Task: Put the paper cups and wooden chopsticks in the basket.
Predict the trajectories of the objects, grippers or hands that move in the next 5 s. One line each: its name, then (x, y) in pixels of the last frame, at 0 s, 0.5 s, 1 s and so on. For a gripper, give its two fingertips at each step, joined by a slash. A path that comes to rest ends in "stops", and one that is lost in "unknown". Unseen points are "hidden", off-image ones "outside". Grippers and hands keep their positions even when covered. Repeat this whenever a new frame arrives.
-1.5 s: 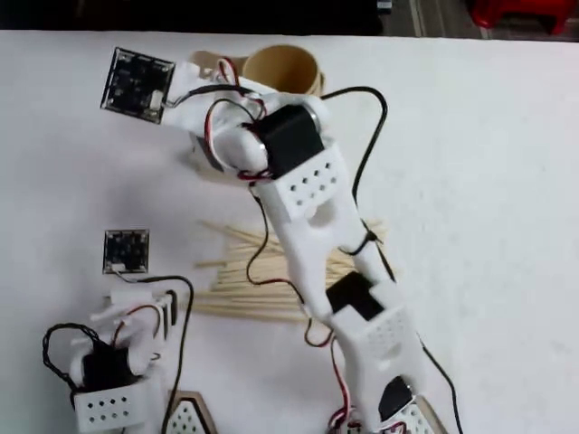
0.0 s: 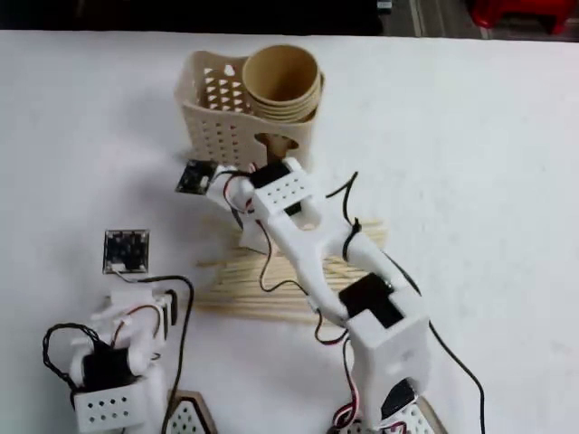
wooden chopstick: (280, 245) (282, 246) (270, 211) (249, 153) (237, 118) hidden hidden hidden (208, 87) stops
wooden chopstick: (300, 230) (303, 238) hidden hidden hidden hidden hidden hidden (213, 86) stops
right gripper: (244, 244)/(251, 223) (247, 243)/(251, 231) (242, 208)/(246, 200) (232, 151)/(238, 144) (216, 94)/(222, 88) (189, 38)/(197, 34) (170, 31)/(198, 18) (179, 42)/(214, 23) (271, 124)/(290, 115) (313, 198)/(326, 192) (343, 214)/(354, 210)

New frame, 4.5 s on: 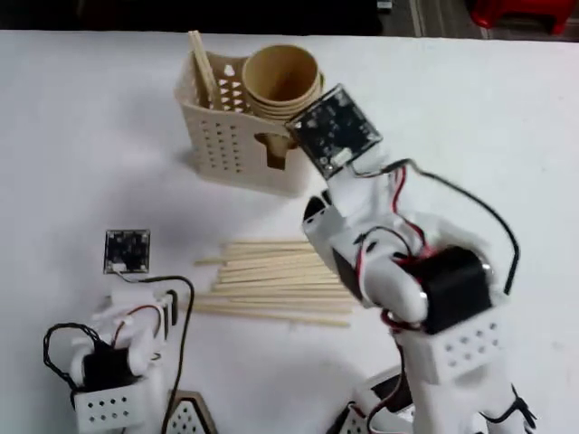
wooden chopstick: (268, 316) (268, 316) (268, 316) (268, 316) (268, 312) (268, 305) (268, 299) (262, 287) (253, 271) (243, 255) (240, 279)
wooden chopstick: (317, 300) (317, 300) (317, 300) (317, 300) (312, 298) (305, 294) (298, 291) (288, 277) (275, 256) (263, 234) (260, 162)
left gripper: (138, 271)/(147, 271) (135, 261)/(150, 262) (150, 235)/(177, 247) (216, 243)/(231, 275) (258, 264)/(261, 299) (265, 275)/(268, 299) (273, 285)/(276, 300) (271, 278)/(274, 287) (262, 258)/(266, 266) (254, 238)/(258, 245) (251, 169)/(257, 174)
right gripper: (313, 198)/(326, 192) (343, 214)/(354, 210) (401, 208)/(413, 206) (457, 200)/(470, 200) (475, 201)/(488, 201) (478, 203)/(491, 203) stops

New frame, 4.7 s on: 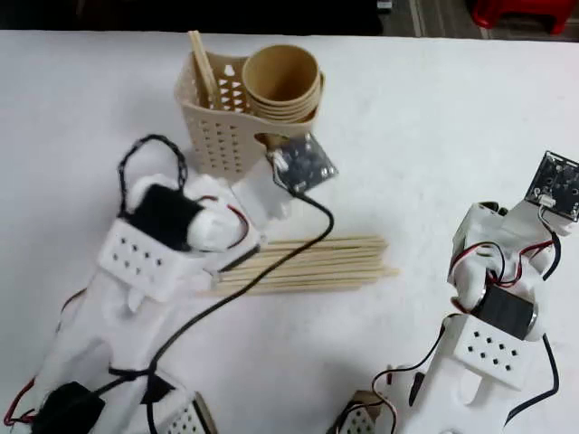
wooden chopstick: (240, 249) (240, 299) (258, 324) (282, 333) (286, 337) (286, 337) (286, 337) (286, 337) (286, 337) (286, 337) (290, 340)
wooden chopstick: (258, 226) (261, 119) (231, 63) (192, 47) (217, 91) (233, 128) stops
left gripper: (251, 231)/(255, 236) (252, 129)/(258, 133) (226, 60)/(234, 63) (192, 26)/(202, 26) (193, 43)/(216, 44) (152, 86)/(175, 85) (110, 153)/(120, 150) (101, 219)/(111, 218) (100, 226)/(109, 225) (99, 232)/(108, 231) (99, 238)/(109, 237)
right gripper: (482, 204)/(495, 204) (482, 204)/(495, 204) (482, 203)/(495, 202) (482, 201)/(496, 200) (482, 201)/(496, 200) (465, 200)/(478, 199) (401, 215)/(413, 212) (302, 246)/(311, 241) (277, 248)/(284, 241) (252, 251)/(257, 241) (232, 249)/(236, 237)

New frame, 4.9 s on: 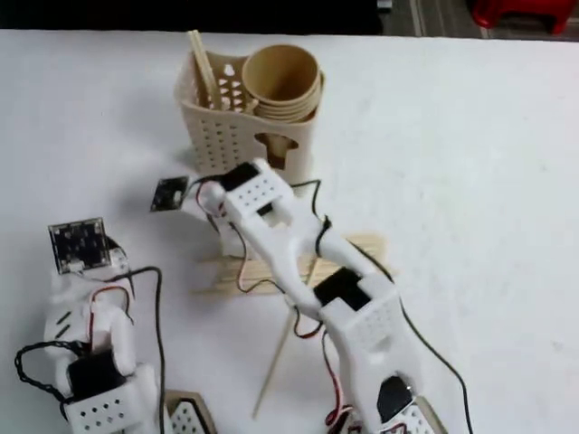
wooden chopstick: (286, 337) (306, 350) (318, 357) stops
wooden chopstick: (303, 244) (290, 229) (263, 182) (216, 88) (207, 72) (222, 108) (225, 116) stops
left gripper: (98, 238)/(107, 236) (106, 241)/(116, 239) (110, 242)/(121, 241) (110, 242)/(121, 241) (110, 242)/(121, 241) (110, 242)/(121, 241) (110, 241)/(121, 239) (110, 237)/(122, 235) (129, 233)/(146, 238) (160, 231)/(187, 246) (215, 246)/(237, 275)
right gripper: (232, 253)/(235, 241) (233, 231)/(237, 221) (218, 172)/(224, 164) (178, 57)/(189, 51) (188, 20)/(202, 13) (229, 35)/(247, 25) (329, 100)/(341, 93) (377, 166)/(386, 162) (386, 202)/(395, 198) (395, 218)/(404, 215) (408, 224)/(417, 222)

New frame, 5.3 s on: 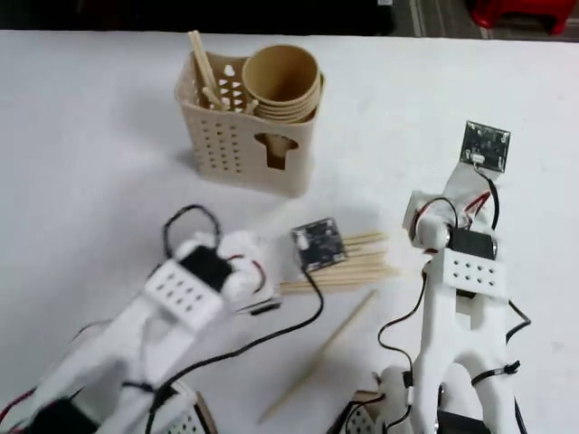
wooden chopstick: (312, 276) (311, 273) (308, 269) (304, 268) (299, 266) (292, 272) (286, 275) (280, 276) (266, 275) (242, 208) (224, 99)
wooden chopstick: (276, 293) (276, 288) (277, 278) (278, 275) (276, 270) (285, 297) (288, 307) stops
wooden chopstick: (279, 260) (279, 260) (279, 260) (276, 259) (271, 255) (262, 247) (256, 241) (252, 237) stops
left gripper: (262, 264)/(276, 304) (286, 258)/(296, 292) (286, 263)/(292, 281) (277, 261)/(283, 280) (261, 258)/(270, 280) (265, 255)/(279, 290) (269, 259)/(282, 290) (273, 267)/(281, 285) (269, 268)/(273, 276) (241, 202)/(247, 209) (220, 87)/(228, 91)

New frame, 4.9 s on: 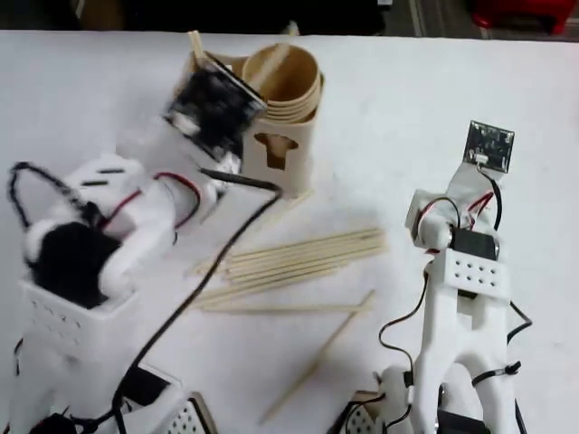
wooden chopstick: (232, 109) (202, 69) (195, 88) (196, 117) (196, 126) (197, 123) (206, 96) (186, 79) (190, 55) (202, 56) (202, 72)
left gripper: (225, 108)/(233, 113) (205, 28)/(215, 29) (190, 17)/(210, 17) (166, 16)/(199, 22) (173, 67)/(203, 85) (193, 110)/(207, 124) (195, 102)/(203, 109) (182, 64)/(191, 69) (183, 26)/(193, 26) (191, 36)/(212, 34) (175, 55)/(207, 56)

